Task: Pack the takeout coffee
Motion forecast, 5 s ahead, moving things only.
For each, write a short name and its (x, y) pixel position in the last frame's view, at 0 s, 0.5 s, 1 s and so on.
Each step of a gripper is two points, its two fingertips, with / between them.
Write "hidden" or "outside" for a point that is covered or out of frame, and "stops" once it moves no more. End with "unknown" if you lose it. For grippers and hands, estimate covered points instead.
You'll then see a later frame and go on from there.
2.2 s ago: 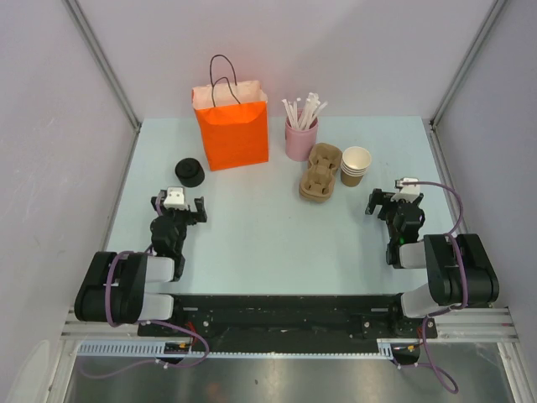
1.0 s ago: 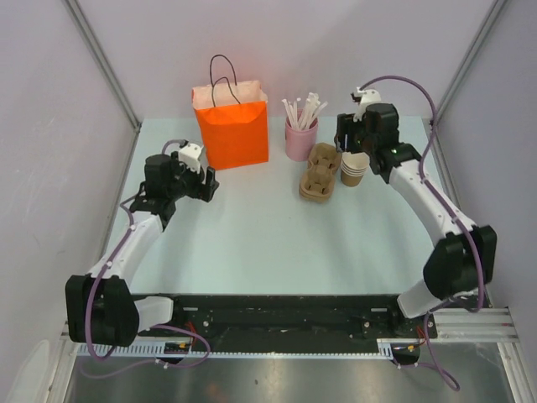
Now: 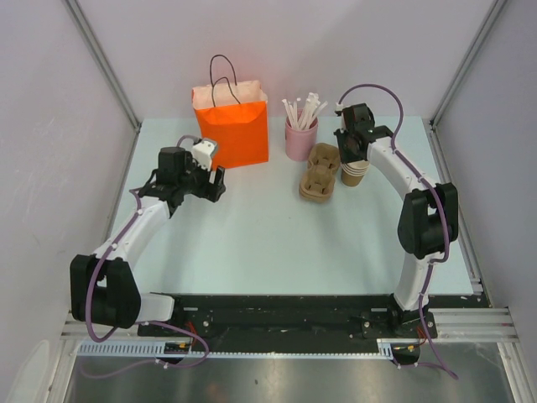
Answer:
brown paper cup: (355, 163) (355, 163) (356, 162) (356, 157) hidden (258, 212) hidden (258, 217) stops
robot's left gripper: (205, 179)/(225, 188) (206, 178)/(226, 188) (217, 181)/(236, 193) (220, 175)/(239, 188) (191, 168)/(214, 177) (170, 170)/(194, 176) (177, 176)/(193, 182) (184, 163)/(193, 170) (189, 167)/(197, 174) (194, 173)/(194, 173) (191, 165)/(191, 165)
robot's right gripper: (344, 160)/(348, 159) (344, 161)/(344, 161) (347, 161)/(347, 161) (345, 140)/(345, 140) (271, 188)/(271, 188) (253, 219)/(253, 219) (250, 231)/(253, 216) (246, 227)/(250, 205) stops

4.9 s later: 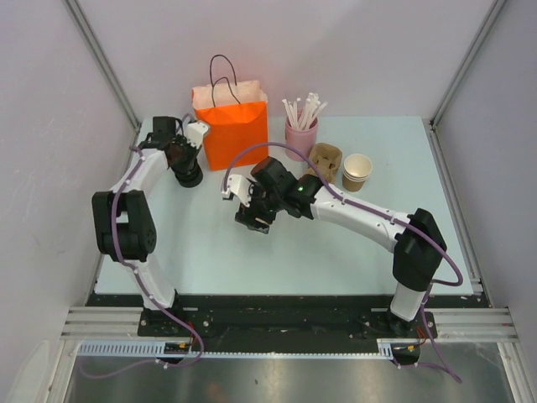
black cup lid: (185, 165) (198, 166) (253, 199) (258, 210) stops
robot's left gripper: (192, 166)/(192, 166) (204, 163)/(204, 163) (260, 208)/(260, 208) (264, 215)/(264, 215) (264, 216)/(264, 216) (264, 216)/(264, 216) (263, 215)/(264, 217) (260, 209)/(266, 221) (234, 184)/(238, 188) (237, 204)/(241, 206) (242, 207)/(245, 209)
robot's right gripper: (249, 228)/(254, 207) (257, 198)/(269, 181) (287, 175)/(304, 169) (291, 176)/(309, 171) (291, 177)/(309, 172) (292, 176)/(310, 171) (292, 176)/(310, 171) (291, 177)/(309, 171) (276, 193)/(286, 190) (273, 202)/(280, 201) (272, 206)/(278, 205)

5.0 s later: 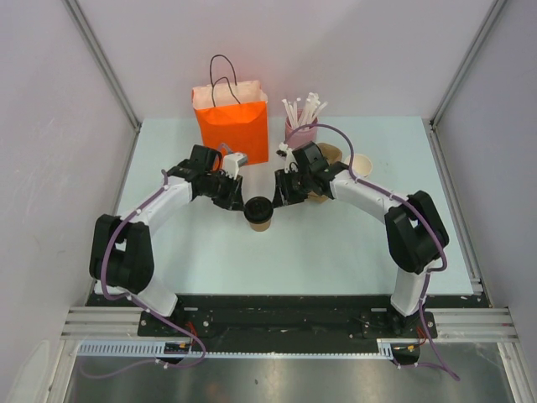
robot's left gripper: (242, 207)/(245, 209) (243, 209)/(246, 210) (245, 211)/(247, 212) (246, 212)/(246, 212) (244, 213)/(247, 214) (242, 212)/(246, 214) (242, 211)/(246, 213) (243, 193)/(248, 195) (247, 197)/(251, 199) (250, 200)/(253, 202) (252, 202)/(253, 203)
robot's right gripper: (272, 206)/(278, 205) (272, 207)/(274, 207) (273, 208)/(273, 208) (273, 207)/(273, 207) (271, 205)/(271, 205) (266, 207)/(268, 206) (266, 200)/(272, 198) (270, 217)/(280, 213) (265, 223)/(275, 220) (264, 223)/(271, 222) (267, 223)/(270, 223)

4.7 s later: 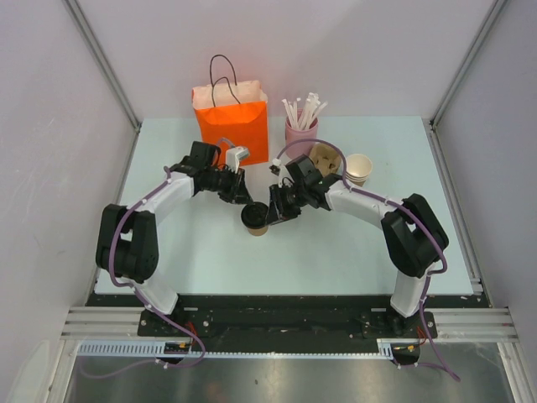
robot's left gripper: (251, 202)/(253, 203) (252, 204)/(253, 204) (252, 204)/(253, 204) (249, 204)/(251, 205) (247, 203)/(250, 205) (244, 199)/(251, 202) (223, 182)/(235, 187) (197, 145)/(217, 154) (187, 120)/(210, 129) (189, 121)/(211, 130) (190, 127)/(212, 136)
robot's right gripper: (267, 223)/(270, 223) (267, 223)/(270, 223) (267, 224)/(270, 224) (267, 221)/(272, 220) (269, 220)/(276, 219) (272, 219)/(280, 208) (263, 215)/(262, 197) (273, 167)/(288, 148) (295, 141)/(314, 137) (294, 172)/(311, 170) (293, 177)/(311, 170)

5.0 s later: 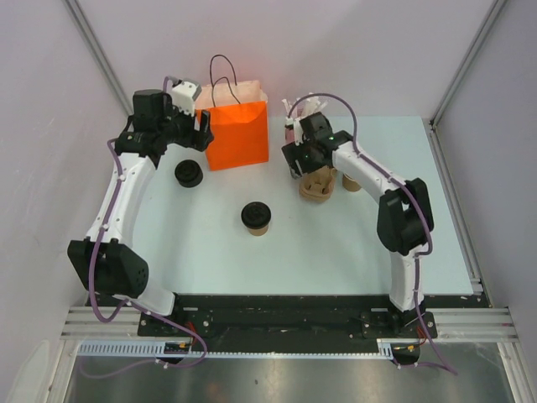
robot's right gripper: (294, 175)/(312, 167) (316, 173)/(325, 155) (320, 180)/(324, 168) (320, 177)/(324, 169) (321, 174)/(325, 165) stops

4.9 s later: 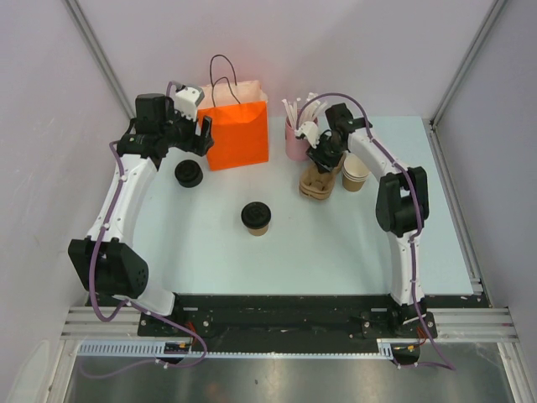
brown pulp cup carrier: (322, 167) (322, 166) (323, 163) (328, 152) (333, 149) (335, 152) (333, 154) (324, 160) (317, 165) (314, 164) (297, 147)
orange paper bag: (232, 128) (232, 128) (232, 128) (232, 128) (232, 128) (230, 126) (208, 124) (198, 152) (196, 183) (199, 198) (199, 197)
robot's left gripper: (190, 132)/(212, 142) (206, 141)/(227, 151) (215, 144)/(235, 155) (206, 132)/(227, 144) (195, 93)/(218, 112) (201, 107)/(216, 120) (204, 126)/(204, 126) (192, 149)/(192, 149) (194, 191)/(194, 191) (189, 202)/(205, 208) (160, 165)/(190, 178)
robot's right gripper: (321, 171)/(325, 164) (321, 169)/(325, 162) (320, 165)/(324, 158) (325, 155)/(329, 148) (332, 143)/(337, 136) (333, 151)/(338, 144) (329, 152)/(334, 145) (315, 157)/(320, 149) (311, 159)/(315, 151) (307, 162)/(312, 153) (292, 139)/(298, 131)

